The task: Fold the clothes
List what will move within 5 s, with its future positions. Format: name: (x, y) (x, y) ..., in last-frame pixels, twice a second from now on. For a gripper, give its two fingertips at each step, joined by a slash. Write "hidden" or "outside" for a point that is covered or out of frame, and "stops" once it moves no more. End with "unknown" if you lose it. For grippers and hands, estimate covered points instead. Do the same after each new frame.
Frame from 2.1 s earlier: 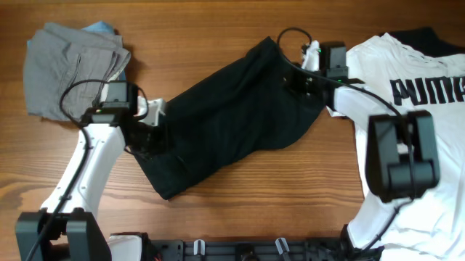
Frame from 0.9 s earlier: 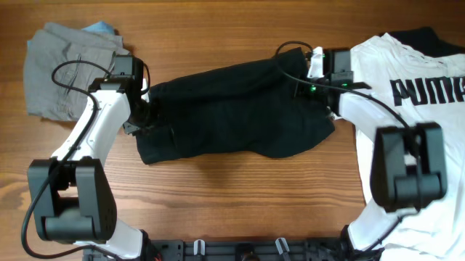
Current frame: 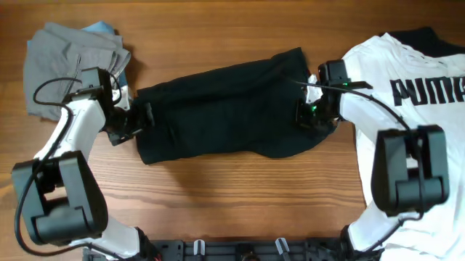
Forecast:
black shorts: (237, 111) (240, 109) (205, 113) (223, 116) (233, 118) (241, 117) (254, 117) (257, 119) (256, 111) (252, 104) (248, 127)
robot's left gripper: (134, 134)/(159, 123) (170, 127)/(171, 127) (146, 95)/(146, 95) (230, 99)/(240, 99) (222, 96)/(247, 93) (202, 112)/(203, 112) (210, 142)/(219, 141) (221, 141)/(221, 141) (212, 141)/(212, 141) (198, 109)/(203, 105) (196, 147)/(220, 132)
robot's right gripper: (289, 122)/(292, 123) (288, 125)/(290, 126) (293, 118)/(296, 118) (300, 118)/(305, 119) (279, 118)/(289, 118) (268, 123)/(269, 123) (278, 104)/(278, 104) (288, 117)/(288, 117) (274, 95)/(278, 94) (284, 110)/(286, 110) (262, 128)/(272, 126)

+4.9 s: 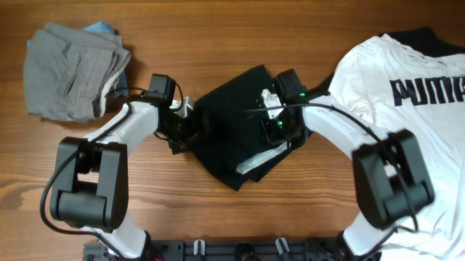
black shorts: (248, 127) (248, 128) (248, 123) (229, 105) (64, 49) (64, 76) (70, 78) (67, 80) stops
robot's left gripper: (196, 146)/(220, 132) (207, 148)/(231, 133) (230, 126)/(241, 115) (212, 101)/(213, 101) (64, 44)/(65, 41) (65, 121)/(68, 94) (39, 54)/(39, 54) (81, 66)/(103, 56) (75, 86)/(127, 94) (71, 95)/(127, 105) (71, 95)/(127, 105)
robot's right gripper: (261, 140)/(268, 138) (291, 127)/(293, 127) (291, 126)/(291, 126) (292, 123)/(292, 123) (288, 119)/(288, 119) (288, 123)/(288, 123) (287, 120)/(287, 120) (293, 100)/(297, 100) (321, 125)/(365, 107) (315, 121)/(361, 101) (319, 140)/(357, 130)

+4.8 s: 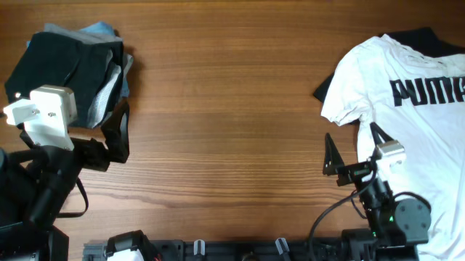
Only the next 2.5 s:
robot's left gripper: (71, 95)/(127, 105) (71, 95)/(127, 105) (71, 95)/(127, 105) (105, 115)/(154, 129) (129, 132)/(168, 142) (131, 135)/(170, 145)
robot's right gripper: (325, 139)/(367, 127) (316, 141)/(352, 132) stops

